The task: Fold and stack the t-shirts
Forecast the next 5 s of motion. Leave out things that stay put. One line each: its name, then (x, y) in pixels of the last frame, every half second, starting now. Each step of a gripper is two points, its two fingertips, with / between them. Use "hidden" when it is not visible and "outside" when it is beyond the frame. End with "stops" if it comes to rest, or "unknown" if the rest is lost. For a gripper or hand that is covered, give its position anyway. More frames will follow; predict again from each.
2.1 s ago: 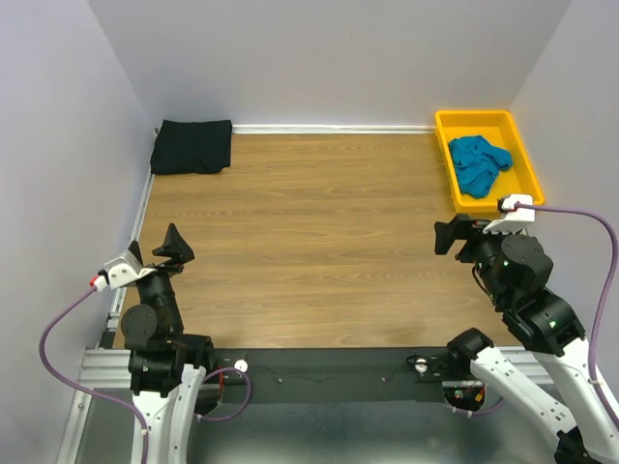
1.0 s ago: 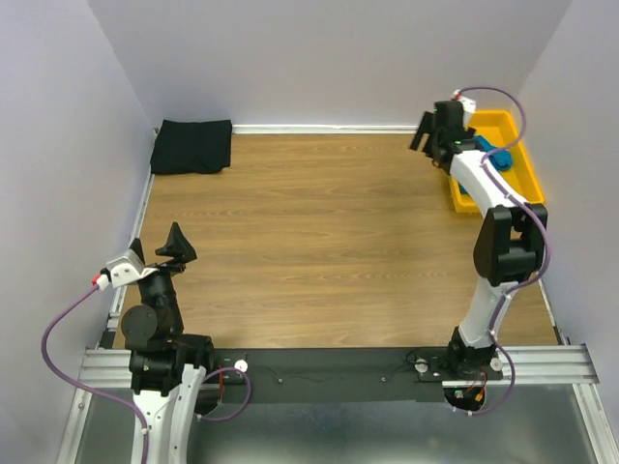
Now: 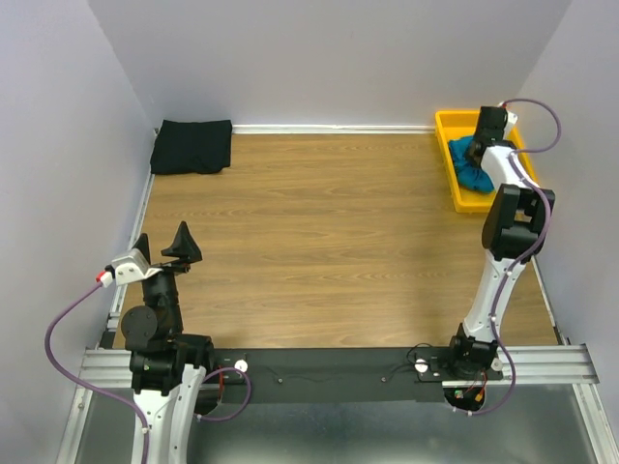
teal t-shirt: (476, 162) (400, 139) (320, 191) (310, 227) (310, 227) (310, 227) (310, 226) (307, 215) (304, 220) (299, 224) (299, 224)
robot's left gripper: (146, 232)/(181, 221) (151, 229)/(187, 220) (168, 222)/(202, 216) (238, 244)/(260, 238) (266, 274)/(287, 268) (274, 275)/(287, 272) (275, 267)/(275, 267) (247, 234)/(247, 234) (199, 202)/(199, 202) stops
robot's right gripper: (474, 160)/(474, 160) (415, 79)/(415, 79) (372, 184)/(391, 187) (383, 224)/(401, 227) (385, 237)/(404, 239) (385, 241)/(404, 244) (377, 249)/(395, 254) (373, 234)/(379, 236) (407, 186)/(413, 187) (390, 197)/(409, 197) (373, 237)/(391, 240)

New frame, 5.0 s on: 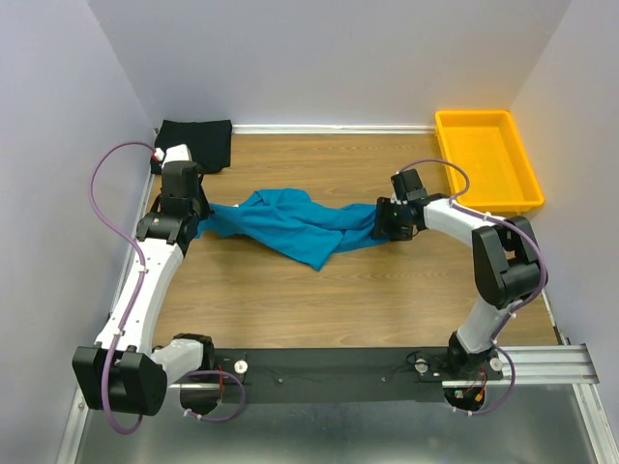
teal t-shirt: (299, 224) (299, 217) (293, 212) (280, 215) (280, 215) (280, 215) (279, 215) (281, 197) (292, 165) (295, 194) (296, 255)
robot's left gripper: (198, 204)/(198, 204) (190, 205)/(190, 205) (177, 200)/(177, 200) (186, 209)/(186, 209) (187, 210)/(187, 210) (189, 209)/(189, 209) (189, 209)/(189, 209) (184, 180)/(184, 180) (130, 88)/(130, 88) (51, 137)/(51, 137) (209, 159)/(209, 159)
robot's right gripper: (373, 236)/(390, 239) (396, 210)/(396, 210) (422, 127)/(438, 125) (366, 199)/(380, 196) (338, 221)/(353, 225) (333, 216)/(345, 222) (335, 217)/(338, 218) (354, 188)/(354, 188) (475, 84)/(475, 84) (549, 115)/(549, 115) (436, 160)/(436, 160)

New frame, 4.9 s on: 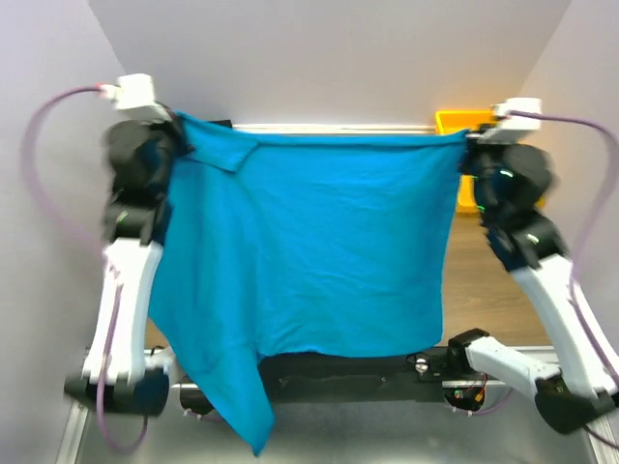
teal t-shirt: (293, 253) (306, 258) (307, 255) (308, 251) (308, 261) (309, 268) stops
robot's left gripper: (180, 117)/(180, 117) (228, 180)/(228, 180) (232, 168)/(232, 168) (231, 175)/(231, 175) (231, 196)/(231, 196) (236, 232)/(236, 232) (226, 251)/(238, 245) (201, 225)/(215, 216) (204, 216)/(216, 209) (205, 231)/(217, 224) (210, 231)/(217, 227)
robot's right gripper: (469, 132)/(469, 132) (420, 191)/(420, 191) (418, 168)/(418, 168) (419, 166)/(419, 166) (423, 182)/(423, 182) (425, 205)/(425, 205) (411, 222)/(424, 223) (409, 196)/(423, 201) (406, 202)/(419, 207) (410, 205)/(424, 211) (411, 211)/(424, 216)

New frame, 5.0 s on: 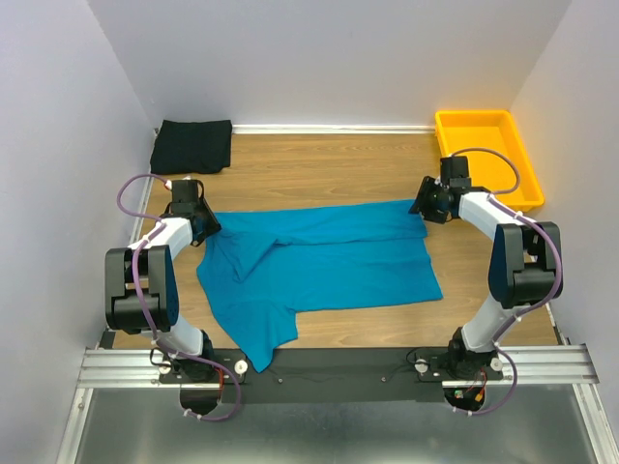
teal t-shirt: (309, 269) (309, 269) (309, 269) (306, 267) (306, 267) (306, 267) (310, 260) (321, 242) stops
robot's left gripper: (211, 231)/(217, 228) (214, 230)/(214, 230) (212, 222)/(212, 222) (203, 211)/(203, 211) (205, 220)/(205, 220) (198, 206)/(206, 201) (216, 211)/(216, 211) (219, 191)/(219, 190) (234, 183)/(251, 180) (250, 225)/(268, 226) (253, 232)/(270, 233)
robot's right gripper: (411, 211)/(424, 217) (412, 220)/(426, 226) (419, 228)/(425, 231) (424, 228)/(424, 228) (413, 232)/(423, 236) (406, 206)/(415, 209) (409, 201)/(416, 204) (419, 181)/(427, 185) (383, 177)/(394, 177) (303, 222)/(307, 219) (290, 226)/(294, 223)

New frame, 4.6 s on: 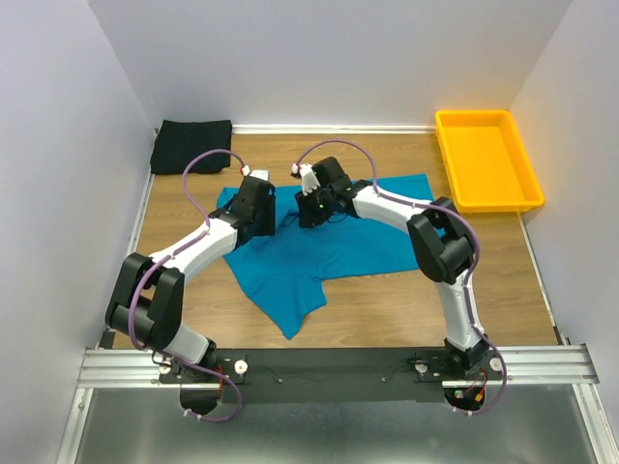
robot's left gripper: (251, 225)/(269, 226) (252, 231)/(269, 232) (247, 228)/(265, 228) (242, 227)/(260, 226) (241, 228)/(258, 228) (244, 228)/(262, 227) (245, 234)/(262, 233) (249, 243)/(267, 242) (262, 242)/(262, 242) (257, 242)/(257, 242) (258, 251)/(262, 251)
robot's right gripper: (300, 225)/(303, 222) (289, 225)/(293, 222) (283, 222)/(288, 217) (284, 218)/(286, 217) (287, 218)/(287, 218) (293, 220)/(293, 220) (300, 229)/(300, 229) (300, 229)/(300, 229) (300, 229)/(300, 229) (308, 225)/(308, 225) (310, 235)/(318, 228)

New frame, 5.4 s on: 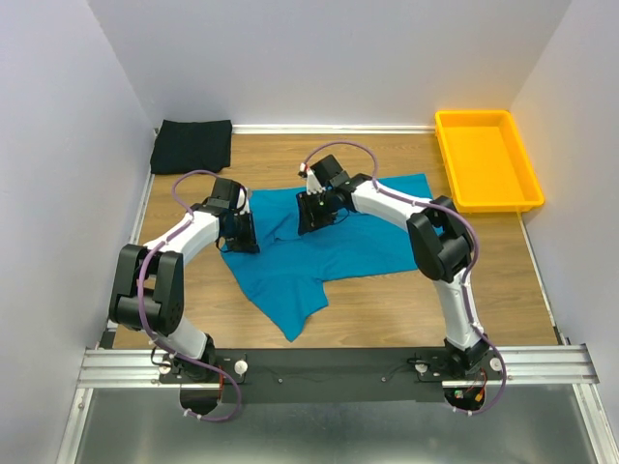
teal t-shirt: (325, 240) (326, 239) (327, 239) (329, 239) (331, 239) (331, 240) (332, 241) (332, 241) (327, 232) (320, 228) (320, 228)
robot's left gripper: (256, 250)/(258, 250) (257, 250)/(257, 250) (257, 251)/(257, 251) (257, 252)/(257, 252) (253, 250)/(253, 250) (251, 250)/(251, 250) (244, 250)/(255, 248) (239, 219)/(245, 218) (230, 201)/(233, 200) (221, 201)/(237, 196) (265, 216)/(274, 217)
robot's right gripper: (299, 233)/(308, 231) (297, 235)/(302, 235) (301, 236)/(301, 236) (313, 235)/(313, 235) (305, 228)/(305, 228) (309, 237)/(309, 237) (311, 239)/(317, 240) (364, 197)/(373, 200) (391, 191)/(400, 195) (384, 187)/(397, 191) (379, 207)/(392, 210)

